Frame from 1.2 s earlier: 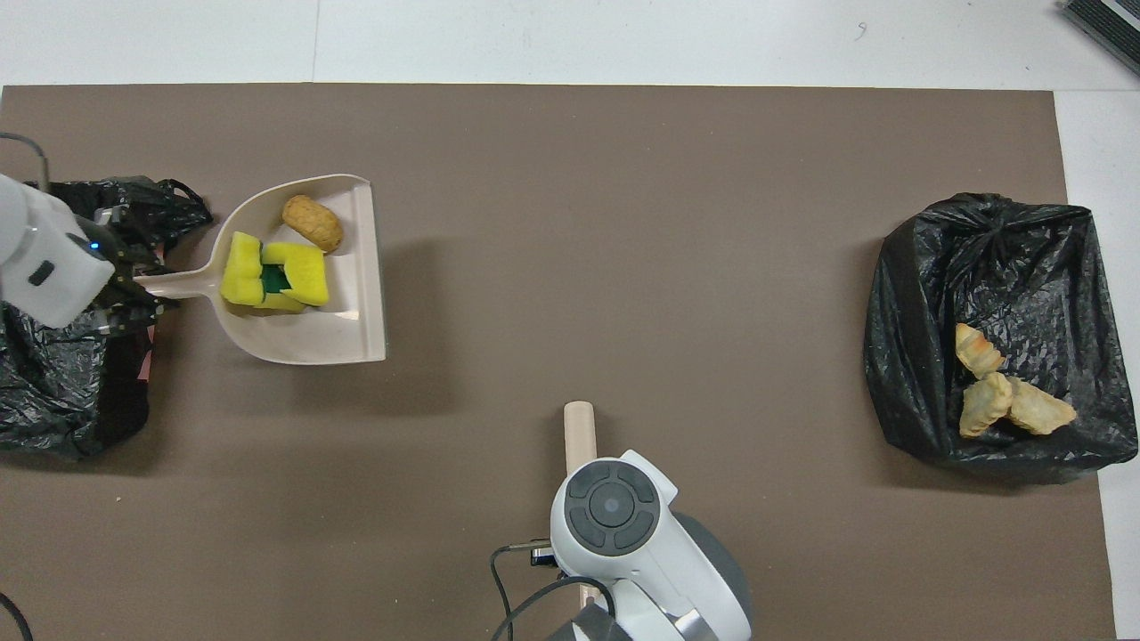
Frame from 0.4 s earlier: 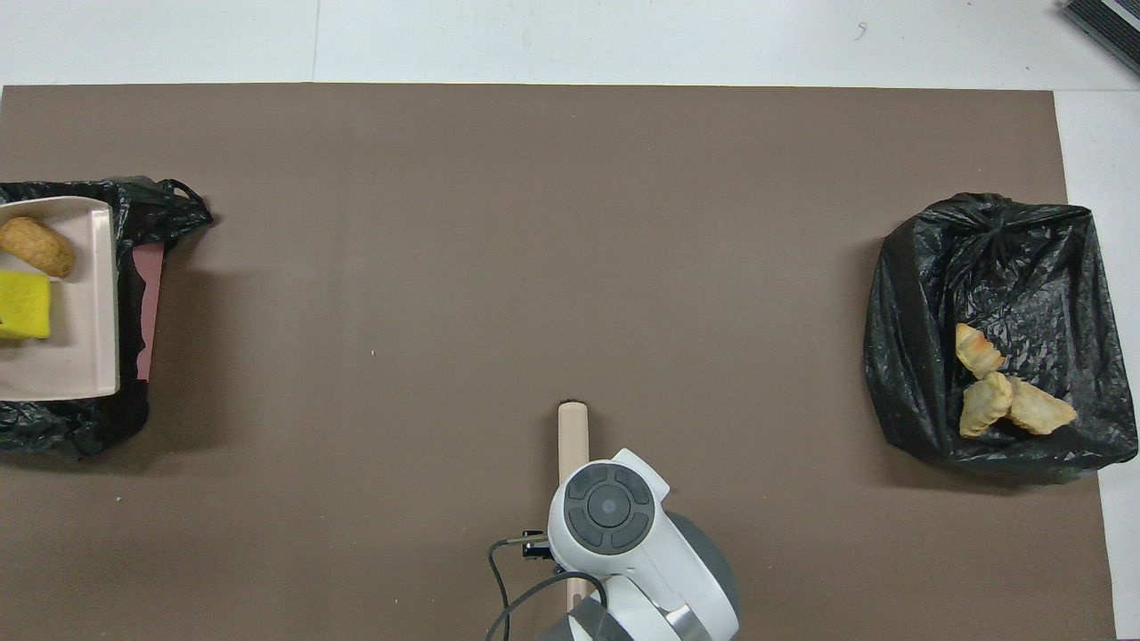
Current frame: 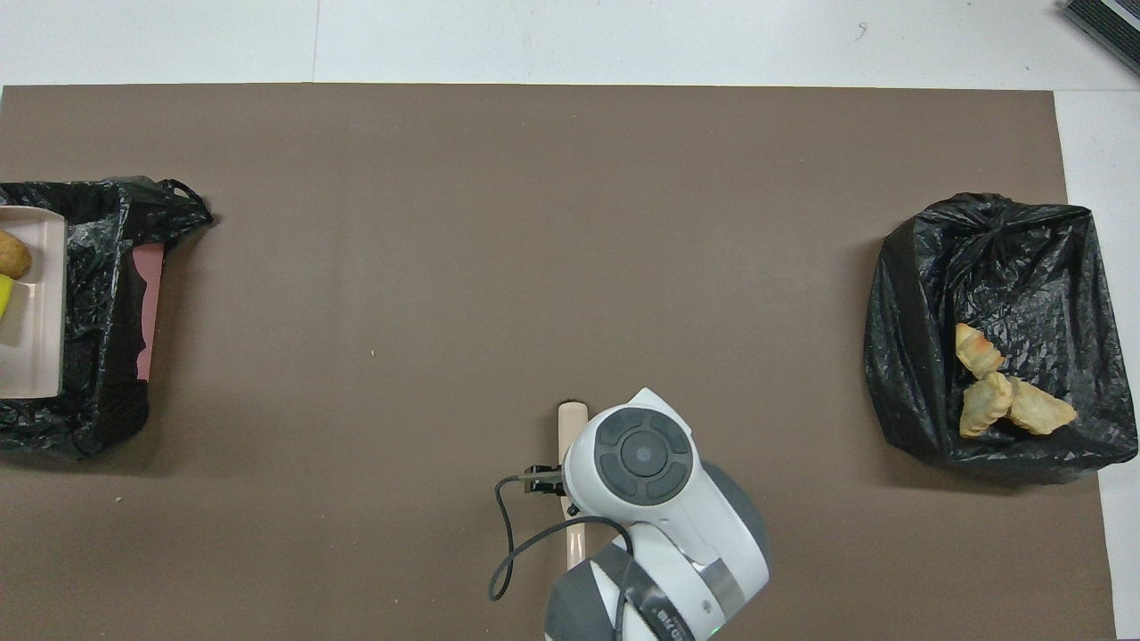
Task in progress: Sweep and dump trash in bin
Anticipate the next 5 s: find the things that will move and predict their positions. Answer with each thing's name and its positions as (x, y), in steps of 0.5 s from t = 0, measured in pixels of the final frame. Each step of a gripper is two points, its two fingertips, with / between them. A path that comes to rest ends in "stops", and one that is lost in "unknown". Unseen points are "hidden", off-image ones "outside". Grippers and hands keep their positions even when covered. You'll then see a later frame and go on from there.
beige dustpan: (14, 303) (5, 280) hidden hidden hidden (118, 299) (240, 278) (325, 254) (423, 242) (518, 248) (539, 260)
yellow and green sponge: (2, 296) hidden (28, 296) hidden hidden hidden hidden hidden (30, 294) stops
brown food nugget: (7, 255) (3, 249) (67, 250) hidden hidden hidden (84, 247) hidden (84, 247) stops
robot's left gripper: outside outside outside outside outside outside (113, 365)/(92, 342) (234, 356)/(208, 342) (373, 344)/(347, 333) (498, 346)/(474, 339) (534, 348)/(511, 345)
robot's right gripper: (619, 488)/(549, 489) (697, 386)/(626, 376) (800, 323)/(729, 314) (932, 269)/(853, 263) (1060, 281)/(966, 272) (1095, 308)/(995, 298) (1123, 327)/(1018, 316) (1126, 342)/(1021, 331) stops

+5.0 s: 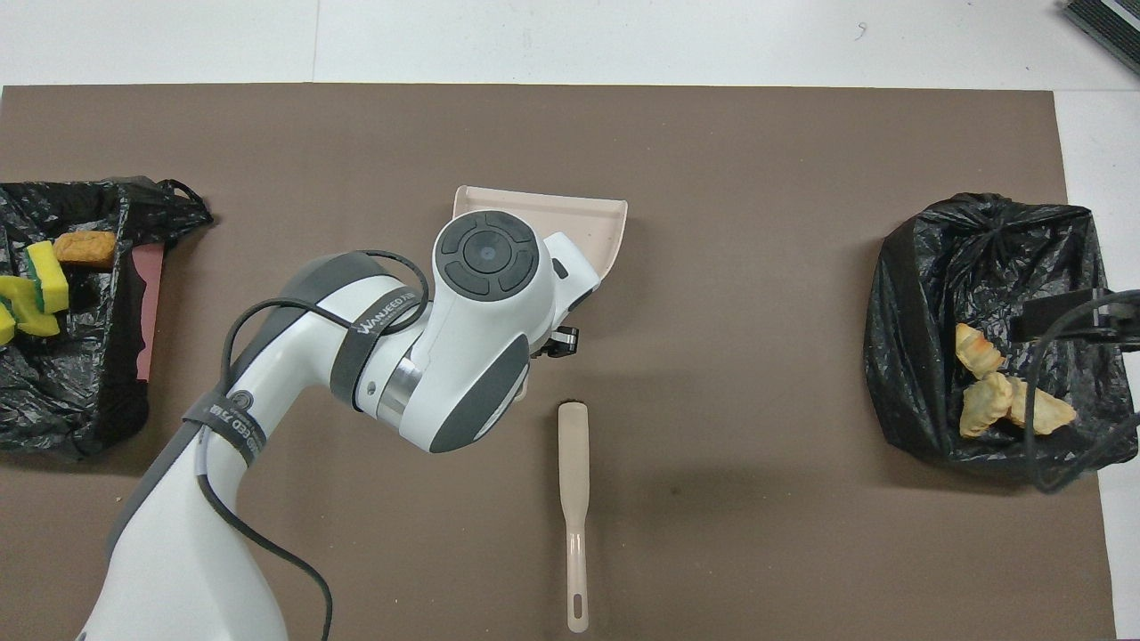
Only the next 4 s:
beige dustpan: (538, 260) (558, 268) stops
robot's left gripper: (533, 348)/(510, 345) (563, 348)/(541, 347) (569, 331)/(507, 332) (449, 257)/(376, 262) (286, 234)/(209, 229) (174, 242)/(91, 240) (150, 261)/(59, 264) (118, 295)/(22, 294) (106, 309)/(8, 307)
robot's right gripper: (1121, 337)/(1018, 330) (1117, 340)/(1015, 332) (1125, 357)/(1025, 349) (1138, 332)/(1038, 323) (1137, 322)/(1037, 314) (1137, 322)/(1037, 314) (1137, 323)/(1037, 314) (1126, 320)/(1026, 314) (1127, 320)/(1026, 314)

